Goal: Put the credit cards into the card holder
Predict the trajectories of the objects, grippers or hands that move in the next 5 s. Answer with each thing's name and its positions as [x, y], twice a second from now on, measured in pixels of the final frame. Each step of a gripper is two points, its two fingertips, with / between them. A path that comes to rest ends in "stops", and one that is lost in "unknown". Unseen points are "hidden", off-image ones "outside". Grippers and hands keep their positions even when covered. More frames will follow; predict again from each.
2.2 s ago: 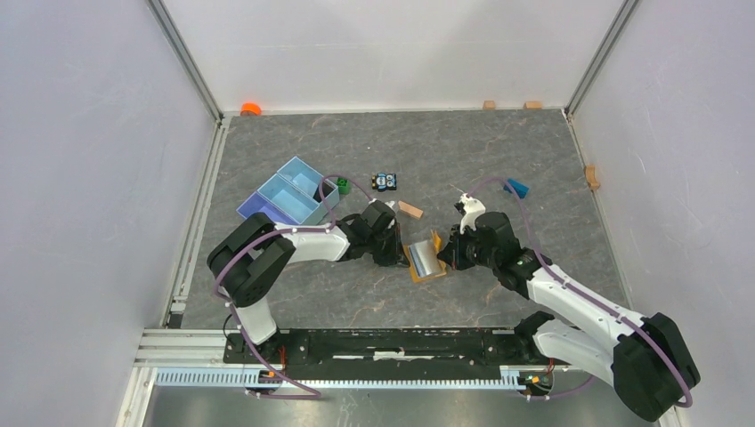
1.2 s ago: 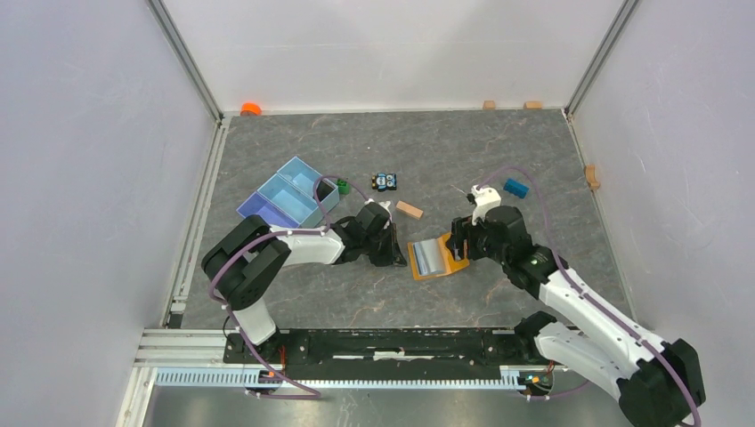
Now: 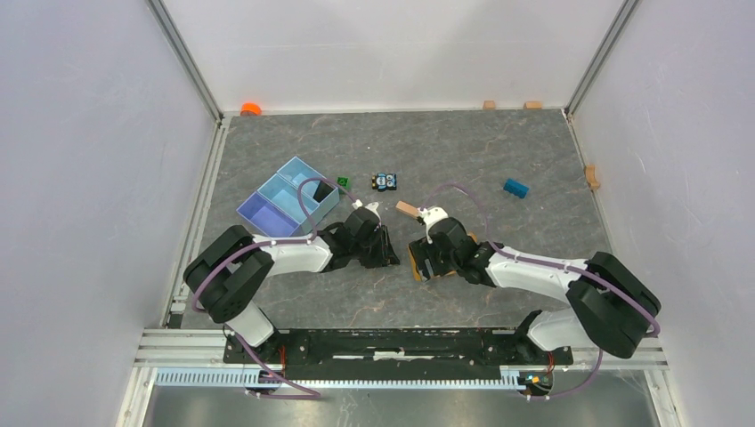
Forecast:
orange card holder: [442, 257] [441, 258] [440, 261] [440, 261] [443, 261] [446, 261] [447, 262] [447, 263] [447, 263] [436, 268] [432, 271]
robot's left gripper: [392, 262]/[398, 261] [392, 262]/[398, 261] [398, 261]/[409, 260] [409, 260]/[414, 259] [410, 259]/[410, 259] [408, 259]/[408, 259] [407, 260]/[407, 260] [407, 261]/[408, 260] [403, 262]/[408, 261] stops
robot's right gripper: [419, 268]/[443, 255] [423, 265]/[441, 257] [425, 266]/[441, 262] [425, 267]/[439, 264] [431, 266]/[445, 263] [434, 265]/[449, 262] [435, 269]/[455, 262] [432, 270]/[454, 261] [438, 267]/[454, 262] [423, 273]/[437, 270] [420, 274]/[432, 272]

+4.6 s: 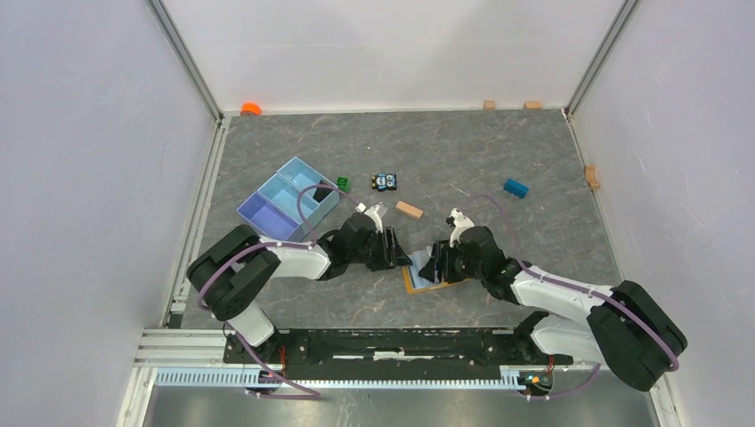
orange card holder: [432, 270] [432, 271] [440, 267] [444, 264] [445, 263] [449, 262] [452, 262] [450, 262] [432, 273] [428, 279] [419, 278]
robot's left gripper: [400, 264]/[411, 263] [401, 261]/[414, 260] [404, 253]/[417, 253] [406, 251]/[419, 251] [413, 253]/[427, 255] [416, 255]/[433, 257] [422, 257]/[440, 259] [406, 261]/[426, 263] [394, 271]/[411, 269] [405, 275]/[409, 274] [402, 270]/[402, 270]
robot's right gripper: [421, 273]/[434, 271] [420, 274]/[432, 273] [427, 271]/[441, 269] [435, 268]/[450, 264] [432, 268]/[451, 263] [433, 268]/[457, 261] [439, 267]/[462, 260] [446, 263]/[452, 261] [429, 276]/[433, 276] [424, 281]/[428, 281] [425, 265]/[443, 264]

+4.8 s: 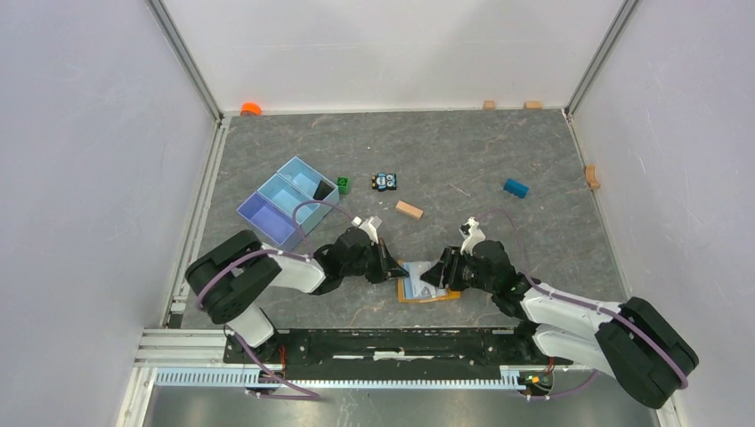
orange card holder: [427, 281] [407, 273] [393, 270] [391, 277] [392, 278] [394, 278] [394, 278] [398, 280] stops
robot's left gripper: [407, 274]/[407, 274] [393, 256]/[393, 256] [376, 255]/[376, 255] [376, 261]/[376, 261] [378, 263]/[378, 263] [382, 261]/[382, 261] [381, 264]/[381, 264] [383, 269]/[383, 269] [385, 269]/[385, 269] [362, 274]/[381, 275] [345, 243]/[374, 245]
robot's right gripper: [422, 276]/[433, 276] [429, 252]/[452, 249] [432, 253]/[454, 247] [412, 265]/[428, 260] [390, 274]/[401, 271] [385, 272]/[398, 270] [393, 272]/[399, 271] [400, 275]/[404, 275] [422, 273]/[430, 272] [427, 274]/[444, 270] [418, 269]/[441, 261]

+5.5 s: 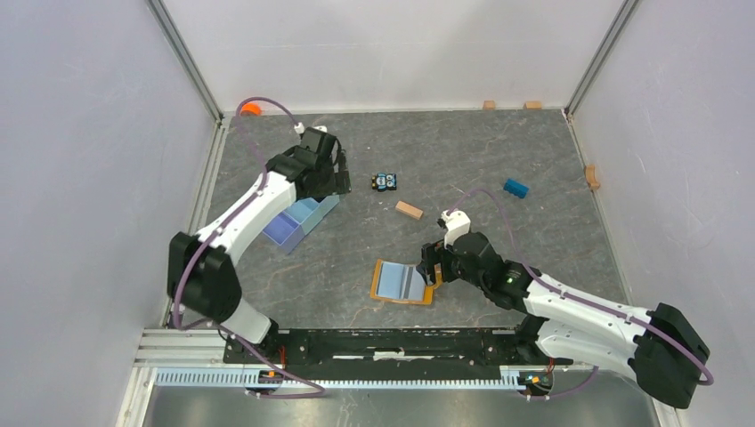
blue compartment tray: [290, 205] [290, 207] [282, 220] [278, 226] [283, 227] [285, 229] [285, 229] [285, 229] [285, 227] [282, 220] [281, 214]
black credit card: hidden hidden hidden hidden hidden hidden hidden [338, 223] [380, 246] [400, 275] [408, 283]
robot's left gripper: [314, 193]/[343, 189] [321, 190]/[348, 184] [308, 224]/[336, 220] [311, 232]/[334, 228] [322, 226]/[344, 223] [329, 221]/[338, 219] [325, 216]/[325, 216] [325, 204]/[325, 204] [374, 255]/[374, 255] [382, 262]/[384, 265] [369, 267]/[384, 268]
robot's right gripper: [418, 266]/[444, 254] [422, 259]/[448, 247] [423, 261]/[449, 249] [422, 267]/[446, 255] [422, 268]/[446, 256] [422, 268]/[446, 256] [422, 268]/[446, 256] [416, 247]/[440, 232] [398, 256]/[405, 240] [397, 262]/[397, 262] [416, 278]/[416, 278]

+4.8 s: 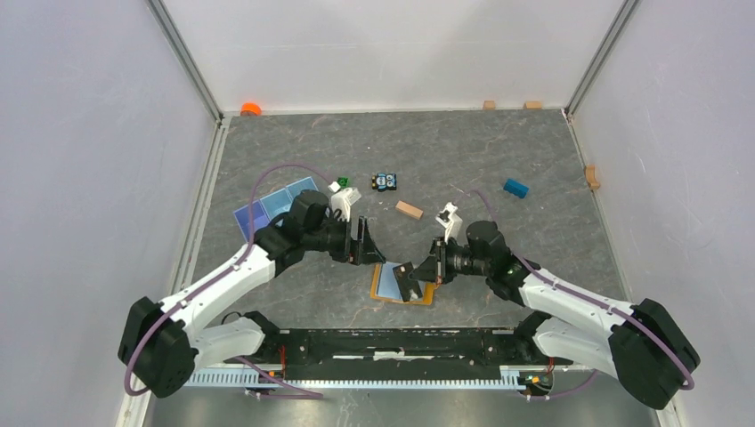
robot's left gripper: [368, 256]/[385, 260] [367, 274]/[384, 275] [372, 274]/[383, 275] [377, 274]/[382, 274] [378, 274]/[382, 274] [380, 274]/[380, 274] [382, 275]/[382, 275] [383, 275]/[383, 275] [383, 276]/[383, 276] [384, 280]/[384, 280] [385, 284]/[385, 284]
robot's right gripper: [409, 274]/[409, 274] [418, 281]/[418, 281] [416, 282]/[416, 282] [415, 279]/[415, 279] [418, 274]/[418, 274] [414, 277]/[414, 277] [417, 272]/[423, 273] [420, 278]/[429, 278] [418, 284]/[425, 284] [411, 284]/[417, 284] [406, 283]/[413, 283]

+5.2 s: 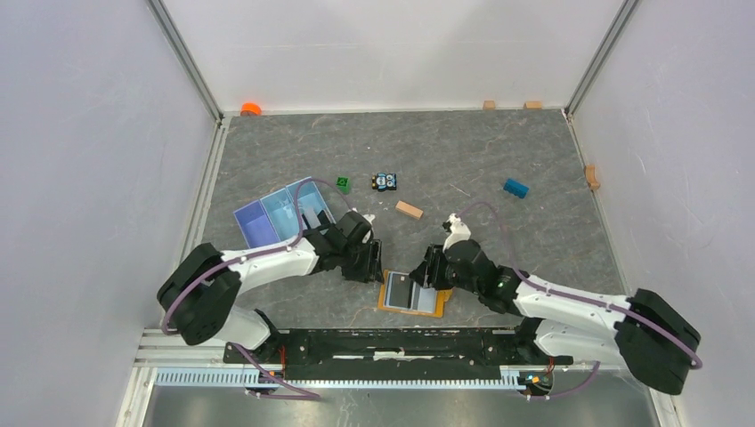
blue compartment tray: [283, 216] [284, 222] [285, 229] [288, 229] [293, 229] stops
robot's left gripper: [369, 280]/[383, 281] [336, 216]/[367, 211] [320, 221]/[350, 215] [327, 216]/[349, 212] [335, 211]/[347, 208] [339, 210]/[341, 210] [335, 212]/[335, 212] [317, 206]/[317, 206] [318, 204]/[332, 202] [326, 215]/[349, 210] [332, 214]/[351, 210]
robot's right gripper: [411, 274]/[422, 274] [430, 253]/[450, 251] [426, 256]/[444, 252] stops

